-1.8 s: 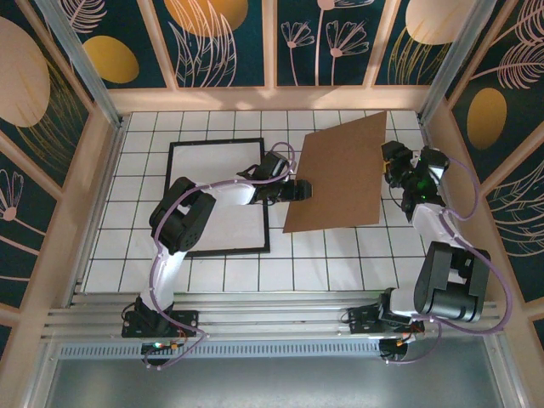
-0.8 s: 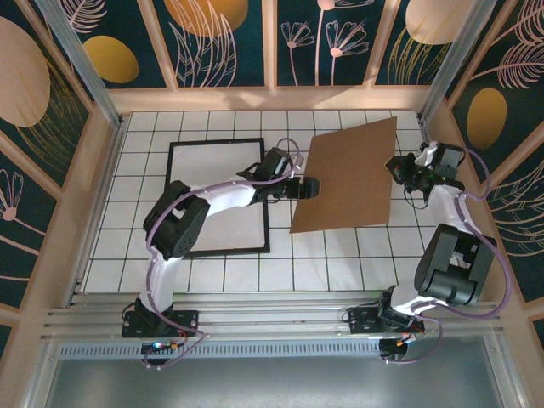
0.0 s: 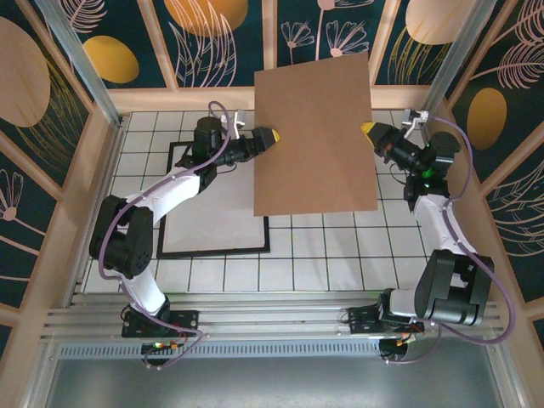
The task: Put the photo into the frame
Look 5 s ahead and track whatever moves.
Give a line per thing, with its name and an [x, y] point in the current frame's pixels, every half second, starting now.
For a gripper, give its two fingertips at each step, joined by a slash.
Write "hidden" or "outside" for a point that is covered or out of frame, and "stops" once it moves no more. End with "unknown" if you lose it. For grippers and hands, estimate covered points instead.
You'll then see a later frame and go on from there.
brown backing board: [314, 138] [309, 144] [301, 150] [292, 158] [244, 177] [218, 187] [213, 185] [213, 183] [215, 183] [221, 184] [230, 184]
black picture frame: [216, 196] [216, 196] [216, 196] [216, 196] [216, 196] [216, 196] [216, 196] [216, 196] [218, 195] [225, 195] [232, 195]
white photo sheet: [216, 196] [216, 196] [216, 196] [216, 196] [216, 196] [216, 196] [216, 196] [216, 196] [218, 195] [225, 195] [232, 195]
robot's left gripper: [264, 144]/[277, 136] [264, 140]/[268, 135] [260, 141]/[262, 139] [259, 141]/[259, 141] [205, 162]/[205, 162] [180, 170]/[181, 169] [181, 164]/[182, 164] [181, 163]/[182, 163] [184, 163]/[184, 162] [188, 164]/[188, 163] [199, 168]/[200, 167]
robot's right gripper: [363, 126]/[363, 126] [355, 133]/[355, 133] [353, 135]/[353, 136] [354, 141]/[354, 150] [358, 159]/[364, 170] [350, 162]/[356, 172] [348, 164]/[353, 173] [347, 166]/[352, 175] stops

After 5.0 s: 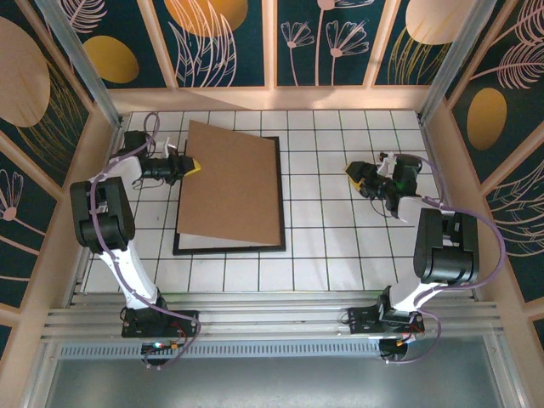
brown backing board: [230, 184] [262, 196] [263, 201] stops
black picture frame: [232, 195] [263, 202] stops
white photo sheet: [232, 195] [263, 202] [263, 202] hidden hidden hidden hidden hidden hidden hidden hidden
robot's left gripper: [199, 168]/[199, 167] [229, 182]/[232, 179] [224, 189]/[233, 182] [224, 190]/[236, 183] [217, 192]/[232, 185] [213, 189]/[229, 183] [202, 197]/[220, 190] [205, 199]/[223, 191] [204, 199]/[220, 192] [205, 195]/[217, 190] [208, 179]/[217, 175]
robot's right gripper: [344, 168]/[349, 177] [340, 172]/[345, 181] [333, 174]/[340, 183] [328, 176]/[334, 185] [327, 176]/[334, 185] [326, 178]/[333, 187] [312, 192]/[327, 197] [299, 202]/[317, 207] [296, 205]/[316, 202] [288, 210]/[308, 205] [286, 213]/[305, 207]

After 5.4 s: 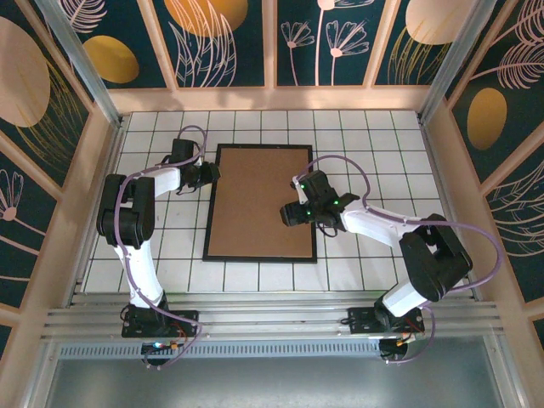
robot's right gripper: [285, 214]/[304, 208] [284, 217]/[302, 210] [281, 221]/[298, 212] [264, 251]/[276, 231] [264, 258]/[274, 236] [267, 260]/[275, 238] [267, 260]/[275, 239] [268, 258]/[275, 238] [269, 254]/[276, 235] [269, 247]/[278, 229] [303, 183]/[322, 181]

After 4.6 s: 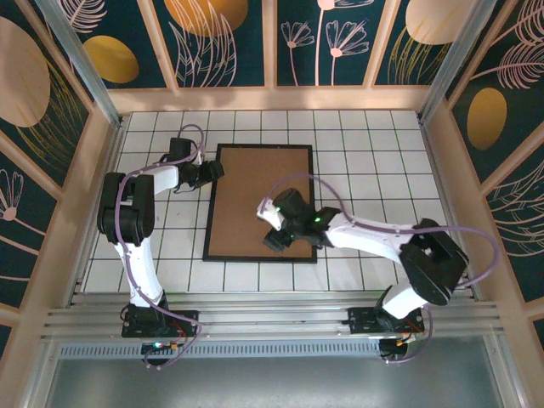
robot's left gripper: [210, 178]/[222, 172] [204, 172]/[215, 167] [209, 178]/[218, 175] [213, 178]/[219, 176] [215, 184]/[219, 183] stops
robot's right gripper: [268, 238]/[279, 220] [312, 179]/[330, 181] [311, 187]/[326, 192] [311, 192]/[324, 197] [306, 205]/[317, 210] [317, 177]/[329, 182] [317, 172]/[326, 176] [313, 171]/[320, 174] [314, 168]/[319, 170] stops

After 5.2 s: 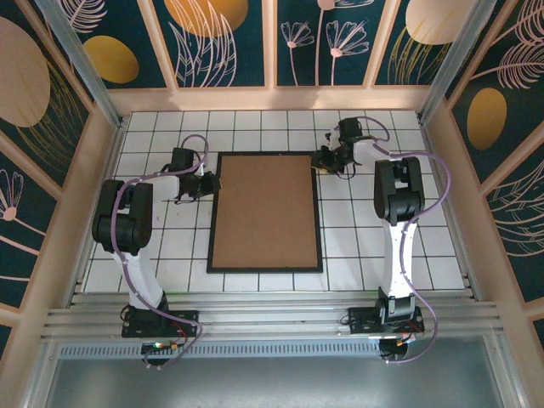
robot's right gripper: [311, 165]/[317, 168] [309, 164]/[316, 167] [307, 165]/[315, 166] [306, 165]/[318, 165] [315, 170]/[327, 172] [316, 185]/[323, 187] [314, 189]/[320, 191] [313, 190]/[319, 192] [309, 192]/[318, 192] [308, 193]/[321, 193] [321, 222]/[330, 223]

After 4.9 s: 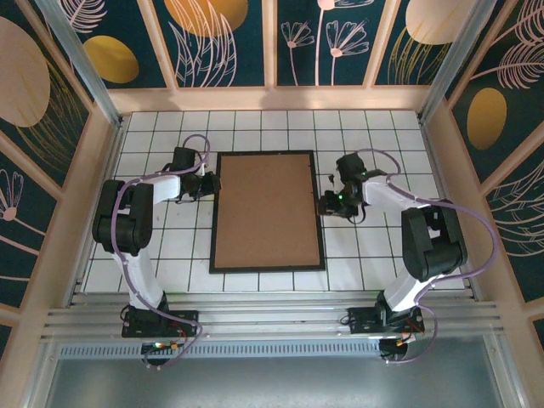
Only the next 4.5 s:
robot's left gripper: [216, 187]/[219, 186] [216, 187]/[219, 186] [216, 187]/[219, 186] [215, 187]/[218, 186] [214, 187]/[218, 186] [217, 188]/[220, 187] [217, 188]/[221, 187] [219, 190]/[226, 188] [216, 181]/[224, 179] [217, 171]/[223, 169]
robot's right gripper: [321, 212]/[332, 214] [320, 226]/[327, 228] [317, 227]/[325, 228] [313, 227]/[324, 228] [312, 227]/[326, 226] [315, 194]/[327, 198] [311, 191]/[319, 193] [319, 194]/[323, 195] stops

